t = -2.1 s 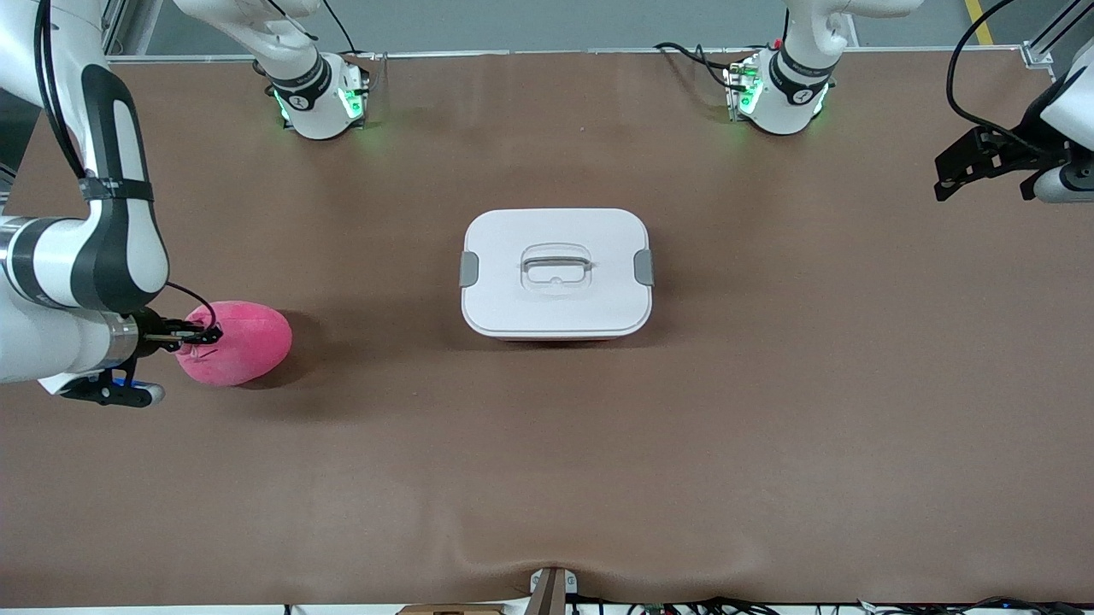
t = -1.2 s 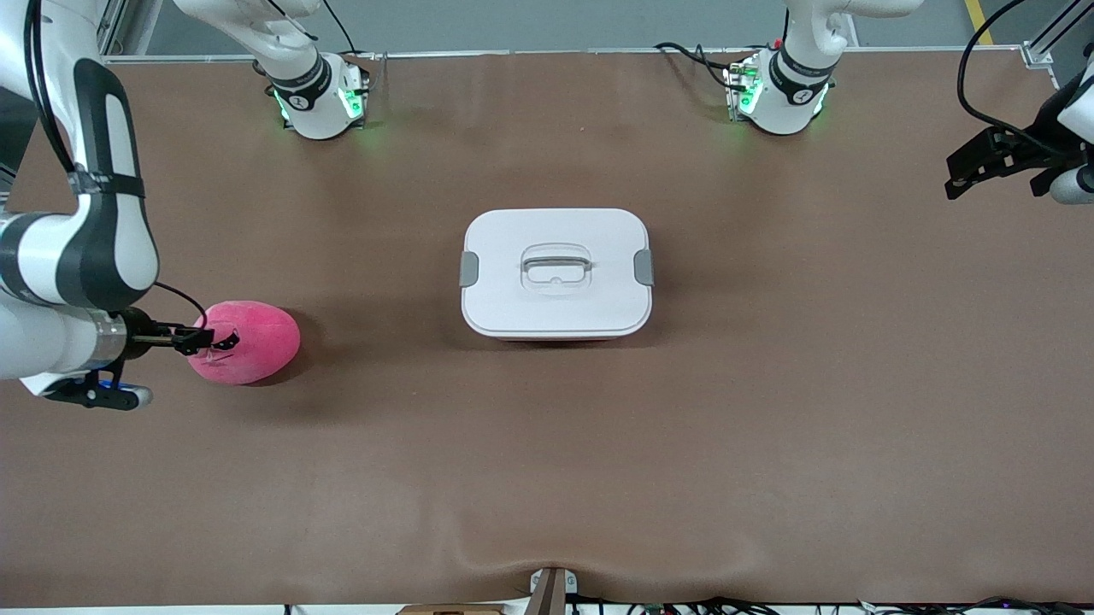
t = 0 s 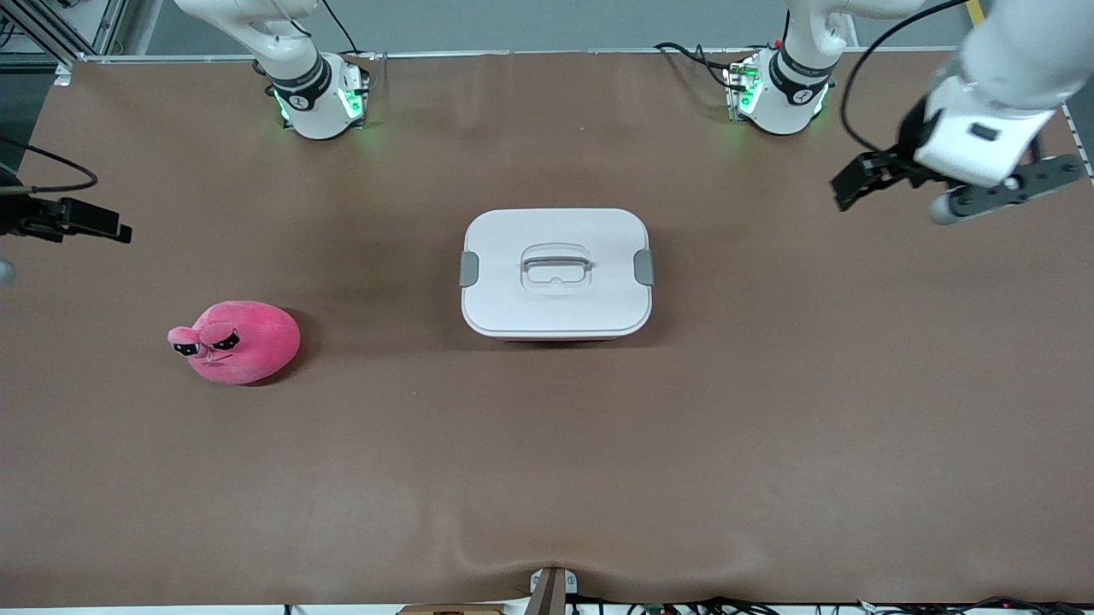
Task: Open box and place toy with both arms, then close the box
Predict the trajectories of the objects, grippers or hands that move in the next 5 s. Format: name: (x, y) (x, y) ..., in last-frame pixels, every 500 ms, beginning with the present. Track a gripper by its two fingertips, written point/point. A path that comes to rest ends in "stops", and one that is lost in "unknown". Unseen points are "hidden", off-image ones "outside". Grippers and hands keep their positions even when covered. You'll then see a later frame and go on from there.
white box lid with grey handle: (556, 273) (556, 273) (556, 273) (556, 273) (556, 273) (556, 273) (556, 272) (555, 268) (560, 263) (590, 257) (642, 264)
robot's left gripper: (835, 206)/(901, 184) (705, 214)/(756, 178) (609, 245)/(641, 200) (556, 264)/(570, 218) (552, 273)/(554, 236) (552, 271)/(553, 244) (552, 262)/(552, 255) (552, 261)/(552, 257) (552, 254)/(553, 251) (574, 238)/(574, 235) (644, 251)/(645, 247)
robot's right gripper: (64, 234)/(126, 234) (50, 228)/(115, 228) (57, 227)/(122, 227) (56, 228)/(121, 228) (52, 227)/(118, 228) (47, 229)/(113, 229) (43, 229)/(111, 229) (42, 229)/(109, 230) (44, 232)/(111, 233) (45, 233)/(111, 234) (79, 260)/(141, 261)

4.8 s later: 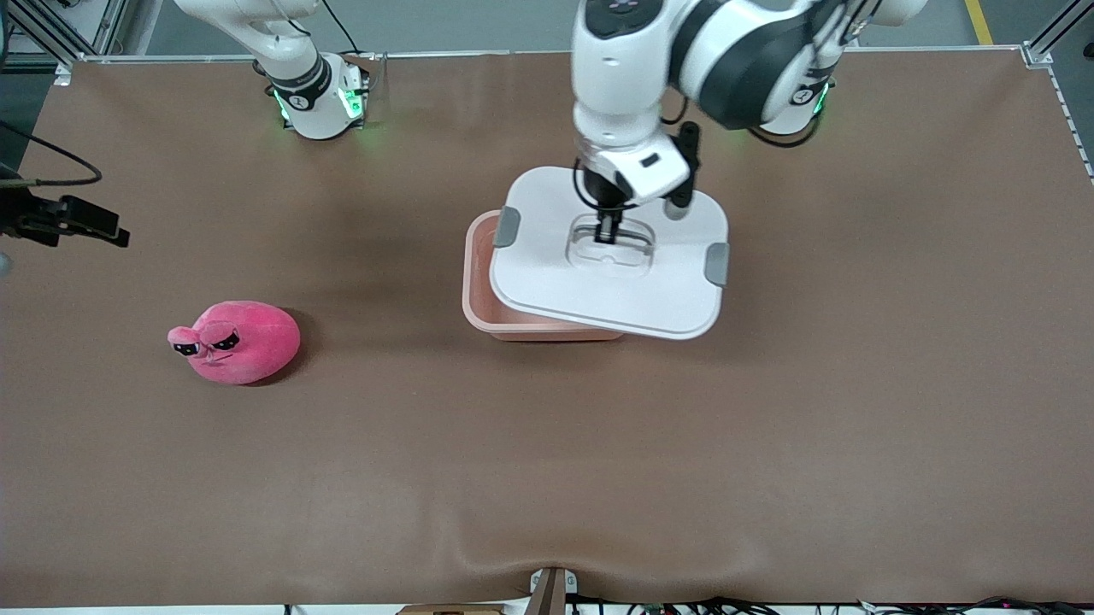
pink plush toy: (238, 342) (238, 342) (238, 342) (238, 342) (240, 342) (245, 342) (266, 326) (352, 313) (435, 293) (498, 263) (509, 255)
white box lid with grey handle: (609, 253) (700, 284) (781, 301) (839, 300) (860, 296) stops
robot's left gripper: (609, 241)/(610, 238) (700, 273)/(701, 269) (789, 295)/(791, 291) (855, 296)/(858, 292) (874, 293)/(877, 290) (866, 292)/(869, 289) (866, 292)/(870, 289) (869, 292)/(872, 290) (872, 289)/(876, 287) (874, 289)/(878, 286) (866, 287)/(869, 284)
robot's right gripper: (60, 240)/(125, 241) (125, 290)/(183, 289) (169, 326)/(222, 323) (189, 330)/(232, 324) (202, 335)/(234, 330) (210, 332)/(216, 331) (223, 311)/(228, 309) (320, 296)/(324, 293) (447, 272)/(449, 267) (489, 227)/(490, 223) (505, 210)/(505, 206)

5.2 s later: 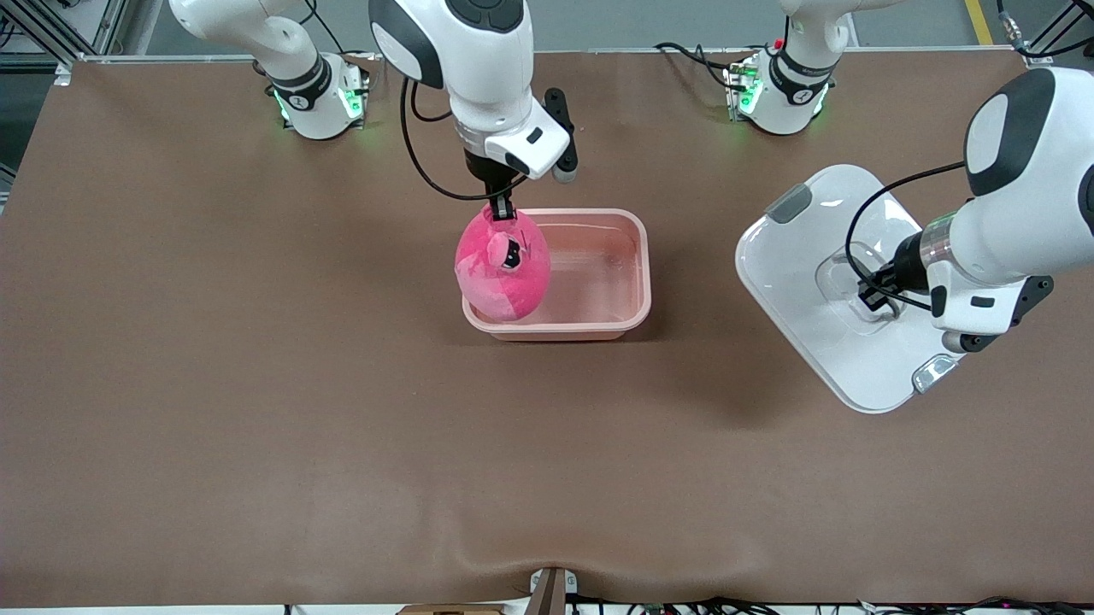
pink plush toy: (503, 263) (497, 255) (515, 265) (561, 277) (576, 278) (576, 278) (576, 278) hidden hidden hidden hidden
white box lid with grey handle: (856, 289) (857, 286) (855, 279) (853, 271) (803, 257) (711, 254) (632, 256) (620, 258) (603, 254) (585, 256) (568, 261)
robot's left gripper: (865, 287)/(868, 284) (863, 286)/(866, 283) (866, 278)/(869, 275) (863, 271)/(866, 268) (823, 255)/(826, 252) (698, 250)/(700, 246) (635, 251)/(636, 247) (621, 251)/(622, 247) (604, 246)/(605, 243) (579, 249)/(579, 245) (562, 253)/(562, 249)
robot's right gripper: (500, 213)/(500, 209) (493, 220)/(492, 215) (493, 223)/(493, 216) (471, 247)/(469, 204) (361, 284)/(378, 226) (248, 299)/(291, 244) (99, 286)/(167, 248) (40, 258)/(107, 252) (29, 248)/(94, 252) stops

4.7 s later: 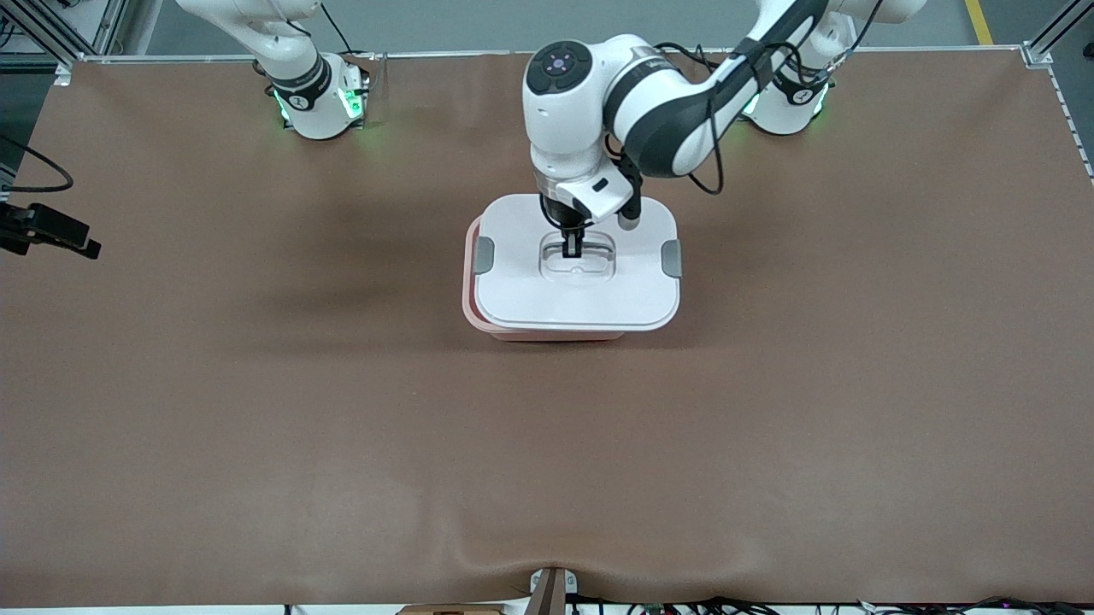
white box lid with grey handle: (576, 261) (561, 261) (559, 267) stops
robot's left gripper: (574, 253)/(574, 250) (556, 251)/(556, 248) (554, 257)/(554, 254) (554, 261)/(554, 258) (551, 263)/(551, 260) (552, 263)/(552, 260) (552, 264)/(552, 260) (551, 263)/(551, 260) (551, 260)/(551, 257) (553, 262)/(553, 259) (555, 276)/(556, 253)

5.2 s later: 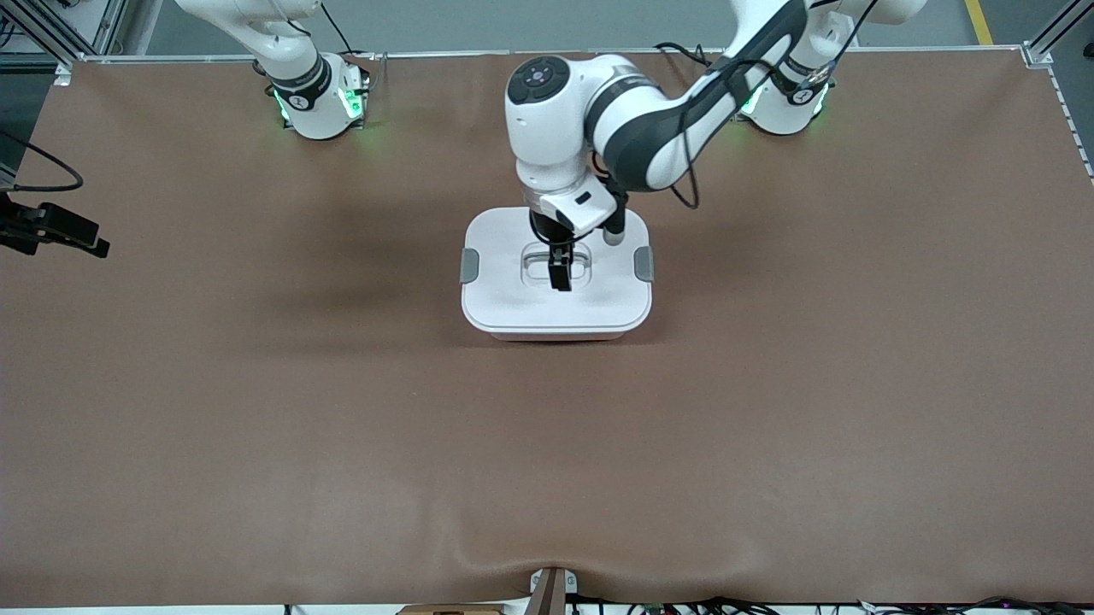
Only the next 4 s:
robot's left gripper: (564, 288)/(567, 250) (656, 332)/(671, 281) (742, 343)/(780, 298) (822, 302)/(880, 271) (915, 230)/(989, 215) (935, 190)/(1013, 184) (915, 189)/(991, 185) (901, 185)/(977, 181) (904, 188)/(980, 184)

